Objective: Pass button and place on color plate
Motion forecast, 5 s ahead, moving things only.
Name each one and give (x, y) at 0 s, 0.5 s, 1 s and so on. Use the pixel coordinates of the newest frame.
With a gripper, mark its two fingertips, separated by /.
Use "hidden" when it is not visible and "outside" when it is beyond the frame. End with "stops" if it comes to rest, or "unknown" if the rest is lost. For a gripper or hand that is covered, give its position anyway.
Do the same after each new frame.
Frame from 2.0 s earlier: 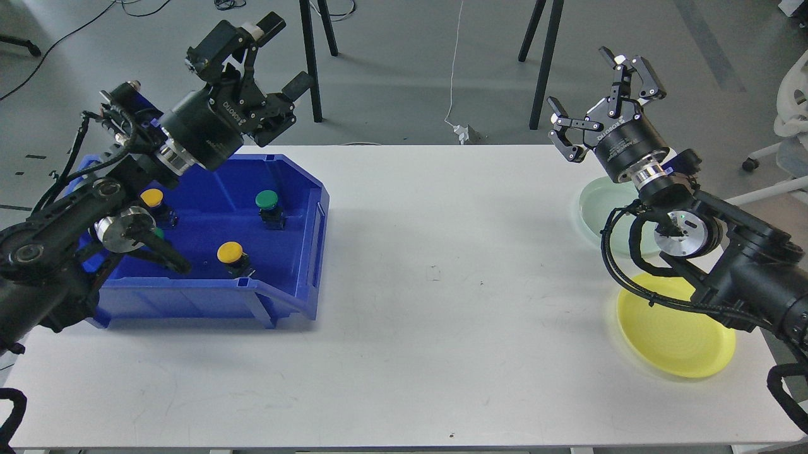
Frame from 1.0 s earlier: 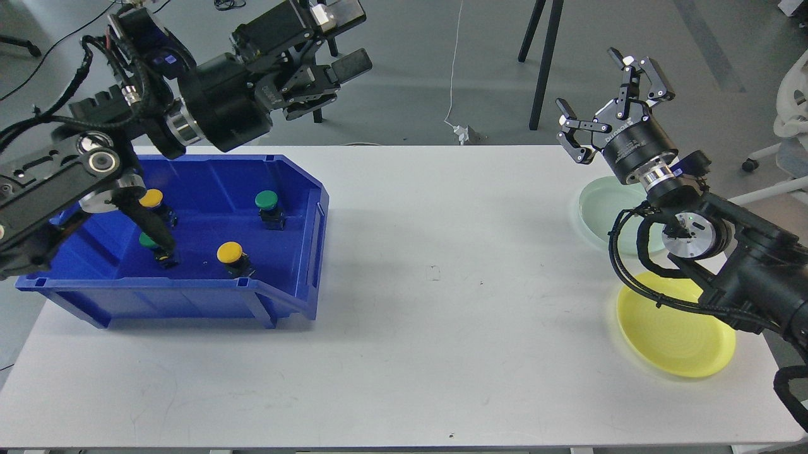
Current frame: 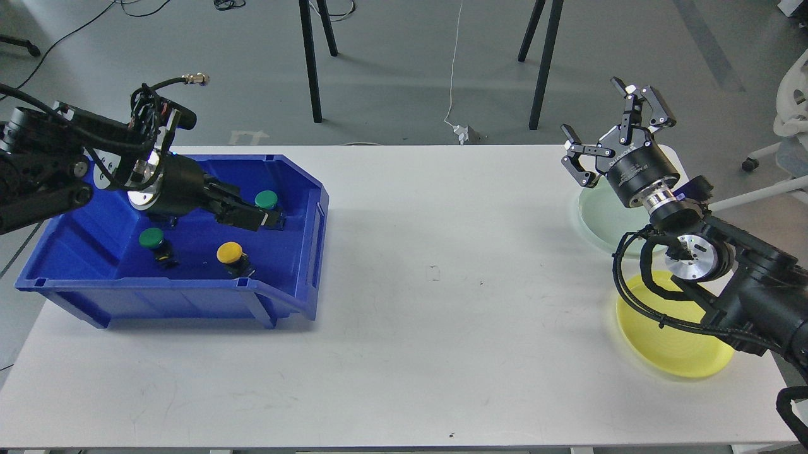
yellow push button: (235, 260) (235, 260) (235, 260) (235, 260) (235, 260) (235, 260) (237, 260) (248, 238) (268, 198) (353, 142) (489, 137)
robot's left gripper: (268, 218)/(232, 198) (260, 239)/(223, 220) (251, 246)/(214, 228) (245, 254)/(208, 237) (243, 254)/(211, 240) (242, 256)/(214, 243) (237, 257)/(216, 246) (236, 251)/(224, 245) (233, 238)/(229, 236) (333, 124)/(329, 125) (469, 129)/(467, 135)
robot's right gripper: (614, 83)/(567, 125) (613, 90)/(568, 131) (613, 91)/(567, 133) (613, 93)/(568, 134) (614, 97)/(569, 138) (614, 99)/(569, 140) (614, 102)/(569, 143) (614, 107)/(569, 147) (615, 105)/(570, 145) (650, 68)/(595, 106) (608, 76)/(572, 129)

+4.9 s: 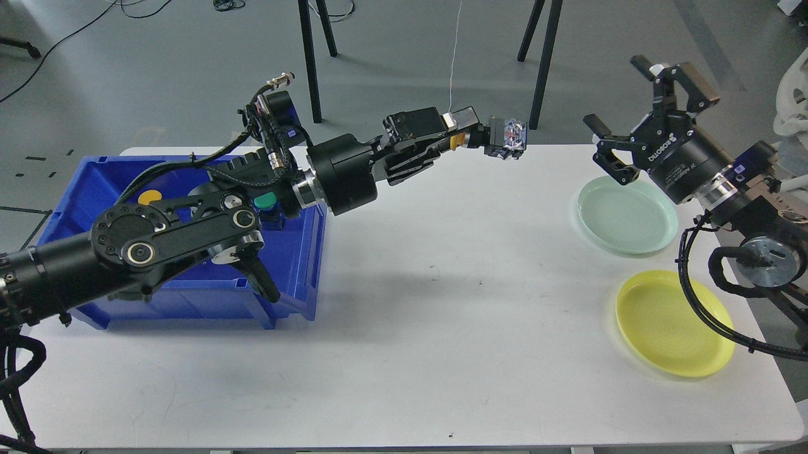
yellow push button: (489, 137) (490, 130) (491, 130) (491, 130) (489, 131) (492, 130) (642, 215) (696, 286) (696, 314) (687, 310) (662, 313)
robot's left gripper: (469, 130)/(466, 135) (469, 125)/(467, 131) (470, 126)/(467, 132) (469, 125)/(467, 132) (470, 123)/(465, 138) (459, 99)/(452, 138) stops
robot's right gripper: (629, 62)/(587, 115) (547, 94)/(518, 143) (517, 103)/(493, 143) (499, 116)/(490, 130) (496, 118)/(494, 121) (501, 122)/(499, 125) (647, 202)/(645, 204) (727, 289)/(725, 291) (714, 308)/(706, 320) (711, 302)/(698, 320) (708, 295)/(687, 322)

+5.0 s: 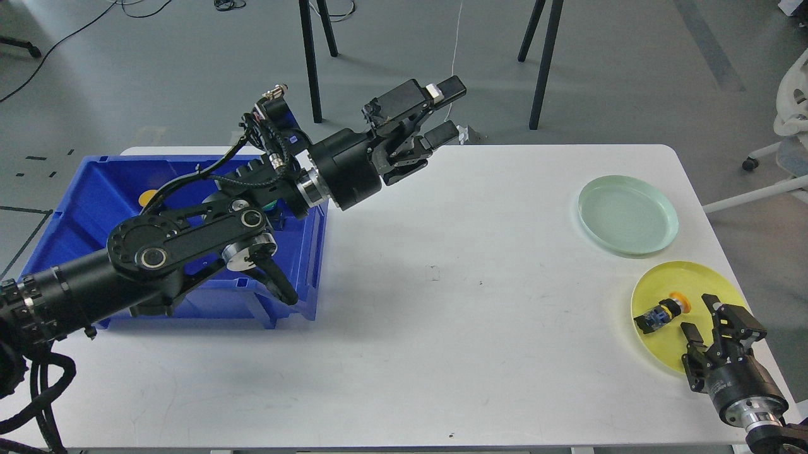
green push button: hidden hidden (158, 247) (158, 247) (158, 247) (158, 247) (158, 247) (159, 247) (159, 247) (163, 234) (167, 222)
robot's left gripper: (458, 95)/(453, 137) (431, 67)/(430, 111) (255, 142)/(241, 165) (172, 219)/(132, 217) (180, 235)/(139, 231) (172, 235)/(129, 231) (173, 236)/(130, 233) (172, 242)/(136, 239) (165, 248)/(136, 245) (159, 243)/(146, 241) (165, 216)/(155, 215)
robot's right gripper: (707, 295)/(687, 322) (694, 211)/(662, 241) (712, 87)/(642, 123) (679, 115)/(614, 149) (678, 126)/(614, 158) (679, 129)/(615, 162) (679, 131)/(616, 163) stops

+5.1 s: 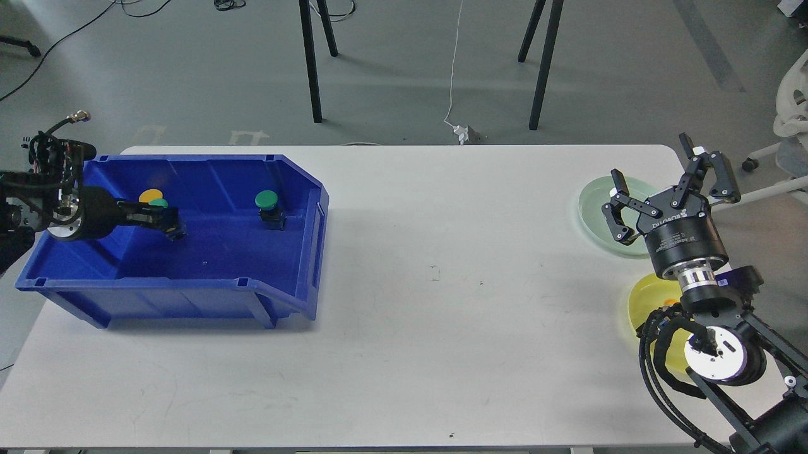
green push button: (168, 219) (317, 137) (444, 160) (453, 165) (453, 166) (453, 166) (455, 168) (512, 164) (638, 168) (663, 190) (646, 191)
robot's left gripper: (174, 204)/(163, 203) (295, 110)/(290, 115) (437, 153)/(434, 162) (439, 157)/(436, 165) (438, 157)/(435, 165) (438, 157)/(435, 165) (436, 144)/(426, 172) stops
robot's right gripper: (682, 134)/(619, 166) (677, 105)/(618, 144) (564, 131)/(522, 176) (496, 145)/(456, 191) (475, 140)/(445, 177) (459, 156)/(455, 161) (462, 160)/(461, 160) (521, 145)/(520, 146) (663, 170)/(663, 171) (681, 187)/(681, 188) (662, 190)/(659, 200)

